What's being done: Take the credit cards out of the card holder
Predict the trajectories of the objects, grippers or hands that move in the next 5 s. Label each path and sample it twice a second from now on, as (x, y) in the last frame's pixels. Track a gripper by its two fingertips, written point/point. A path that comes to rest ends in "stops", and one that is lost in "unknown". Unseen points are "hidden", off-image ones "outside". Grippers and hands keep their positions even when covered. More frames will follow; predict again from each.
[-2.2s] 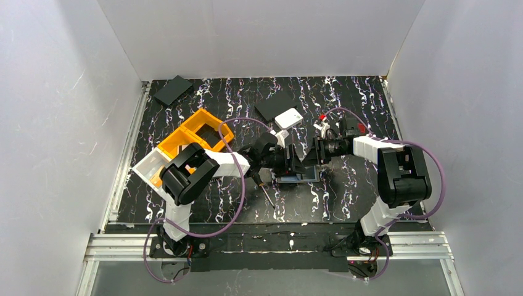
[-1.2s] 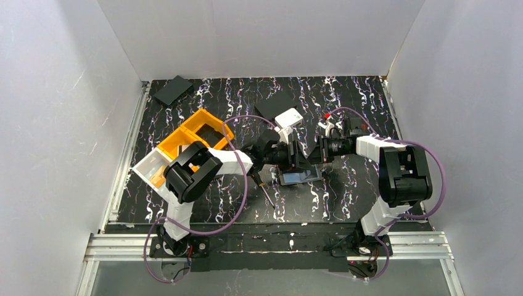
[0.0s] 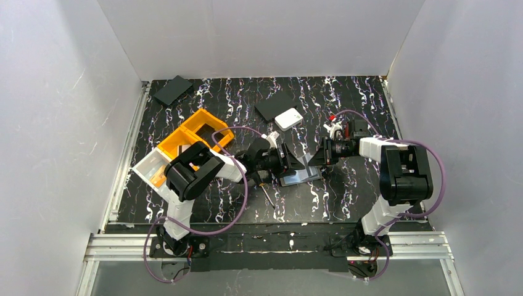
silver credit card: hidden hidden hidden hidden hidden (296, 158) (295, 158) (295, 158) (293, 160) (289, 165) (282, 167)
robot's left gripper: (297, 172)/(304, 168) (297, 171)/(304, 168) (292, 172)/(300, 168) (294, 167)/(301, 162) (294, 166)/(300, 161) (297, 164)/(301, 159) (300, 162)/(302, 159) (300, 160)/(300, 160) (296, 163)/(296, 163) (289, 166)/(289, 166) (283, 168)/(283, 168)

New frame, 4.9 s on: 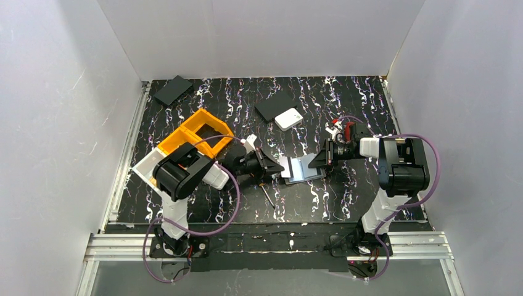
silver credit card: (283, 167) (282, 168) (291, 169) (299, 168) (305, 163) (307, 150) (301, 151) (294, 157) (274, 162) (263, 173) (277, 178)
robot's left gripper: (284, 169)/(284, 169) (280, 171)/(280, 171) (290, 177)/(290, 177) (294, 174)/(294, 174) (289, 170)/(295, 174) (266, 168)/(276, 161) (289, 167)/(292, 148) (298, 161)/(298, 152) (294, 157)/(294, 157) (269, 164)/(269, 164) (277, 176)/(277, 176)
robot's right gripper: (309, 165)/(310, 165) (311, 160)/(317, 158) (309, 168)/(311, 158) (303, 172)/(302, 169) (304, 171)/(304, 171) (311, 160)/(311, 160) (308, 148)/(308, 148) (302, 156)/(302, 156) (304, 180)/(298, 155) (301, 191)/(306, 165) (289, 185)/(291, 168)

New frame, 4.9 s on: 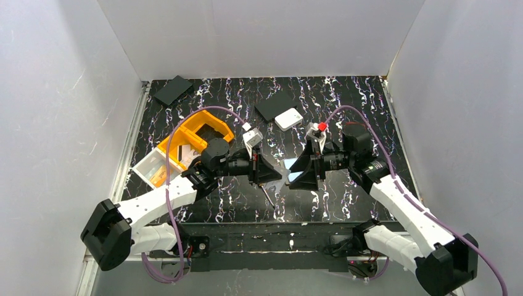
silver credit card: (276, 179) (282, 173) (287, 168) (288, 168) (288, 168) (287, 169) (287, 182) (286, 183) (286, 184) (286, 176) (287, 169)
robot's left gripper: (282, 175)/(282, 175) (288, 164)/(288, 164) (286, 160)/(290, 167) (271, 161)/(276, 169) (280, 162)/(283, 168) (266, 141)/(274, 155) (278, 166)/(282, 179) (287, 173)/(287, 176) (284, 180)/(284, 180) (276, 178)/(276, 178) (273, 165)/(273, 165)
robot's right gripper: (289, 186)/(289, 171) (288, 183)/(286, 175) (288, 175)/(288, 175) (289, 176)/(289, 176) (289, 176)/(289, 176) (290, 180)/(290, 180) (291, 188)/(291, 188) (291, 188)/(291, 188) (292, 192)/(291, 190) (294, 189)/(292, 174) (295, 182)/(292, 171)

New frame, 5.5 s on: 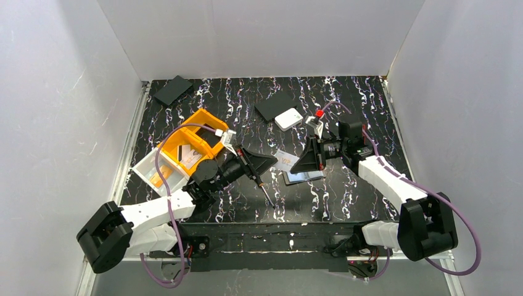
silver credit card: (287, 161) (289, 164) (289, 168) (289, 170) (287, 172) (285, 175) (262, 180) (213, 152) (194, 144) (191, 147) (192, 151)
robot's left gripper: (276, 158)/(277, 159) (255, 143)/(265, 151) (281, 153)/(287, 169) (291, 163)/(292, 168) (294, 166)/(294, 170) (294, 167)/(294, 167) (252, 170)/(252, 170) (204, 140)/(204, 140) (190, 136)/(190, 136) (191, 141)/(191, 141) (191, 147)/(191, 147)
robot's right gripper: (291, 170)/(291, 170) (294, 174)/(294, 174) (295, 177)/(295, 177) (294, 178)/(294, 178) (294, 177)/(294, 177) (293, 178)/(293, 178) (298, 176)/(300, 160) (307, 173)/(312, 159) stops

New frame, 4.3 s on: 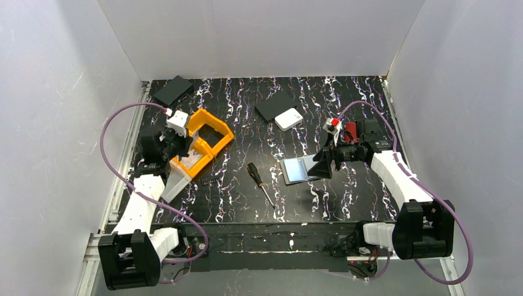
silver credit card: (191, 145) (192, 149) (192, 154) (193, 157) (192, 158) (191, 159) (190, 159) (190, 158) (190, 156) hidden hidden
robot's left gripper: (192, 137)/(192, 137) (189, 142)/(189, 142) (191, 148)/(191, 148) (194, 152)/(194, 152) (195, 152)/(195, 152) (186, 146)/(195, 150) (197, 145)/(213, 142) (249, 174)/(262, 174) (276, 172)/(290, 173) (285, 175)/(294, 175) (289, 176)/(291, 176)
robot's right gripper: (308, 172)/(313, 159) (308, 173)/(313, 160) (309, 173)/(314, 160) (310, 172)/(315, 159) (310, 172)/(315, 160) (310, 173)/(315, 160) (314, 173)/(322, 158) (313, 171)/(319, 166) (313, 169)/(321, 165) (312, 171)/(319, 168) (310, 171)/(316, 169)

